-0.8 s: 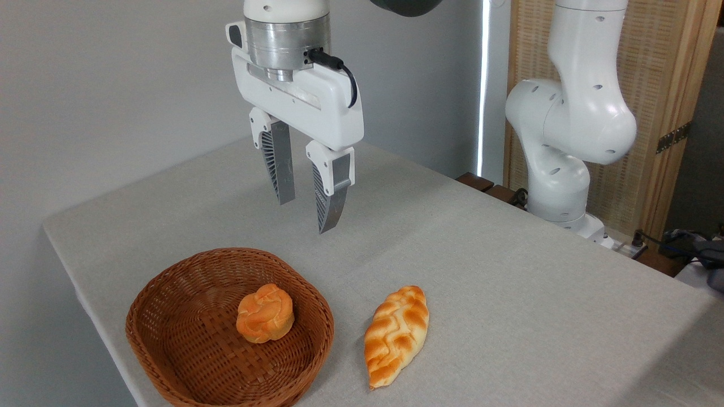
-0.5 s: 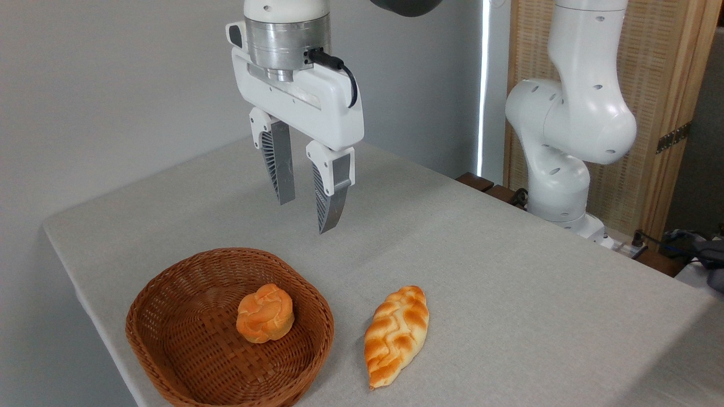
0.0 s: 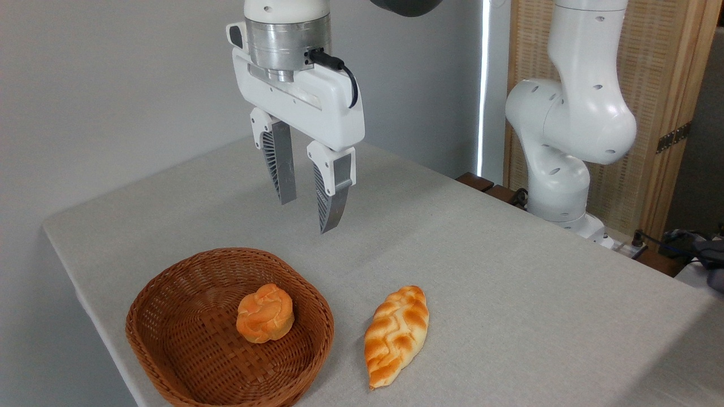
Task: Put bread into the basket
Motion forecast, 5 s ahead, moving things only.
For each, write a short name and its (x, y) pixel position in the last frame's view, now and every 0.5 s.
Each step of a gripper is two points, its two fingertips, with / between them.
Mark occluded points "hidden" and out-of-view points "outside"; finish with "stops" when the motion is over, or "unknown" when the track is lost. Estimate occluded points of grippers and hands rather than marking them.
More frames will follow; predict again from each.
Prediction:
white gripper with grey fingers: (287, 202)/(326, 232) (289, 202)/(327, 231) (290, 202)/(328, 231) (291, 202)/(330, 231) (293, 202)/(332, 230) (296, 201)/(335, 230) (296, 201)/(335, 229) (295, 200)/(334, 228) (294, 199)/(334, 227) (295, 199)/(334, 228) (301, 227)/(343, 255)

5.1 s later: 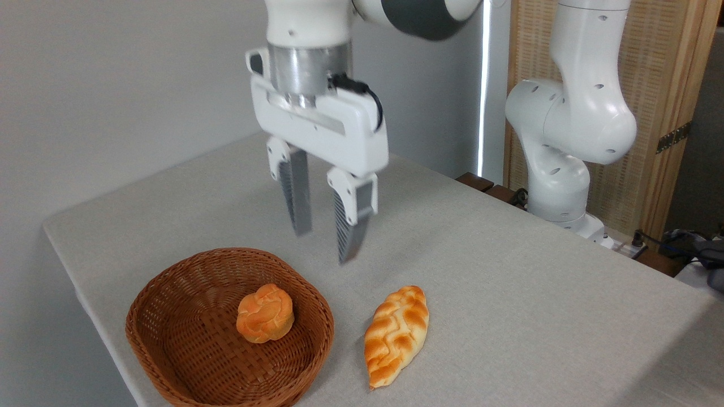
long braided bread loaf: (397, 335) (397, 335) (396, 334) (391, 333) (378, 327) (362, 321) (346, 314) (297, 304) (255, 306) (270, 333) (276, 333)
white gripper with grey fingers: (302, 234)/(345, 262) (368, 279)/(414, 308) (384, 312)/(426, 338) (382, 319)/(422, 346) (370, 313)/(405, 336) (357, 304)/(384, 322) (343, 296)/(364, 308) (295, 283)/(316, 300) (246, 272)/(275, 297) (236, 266)/(279, 302) (249, 238)/(292, 272)

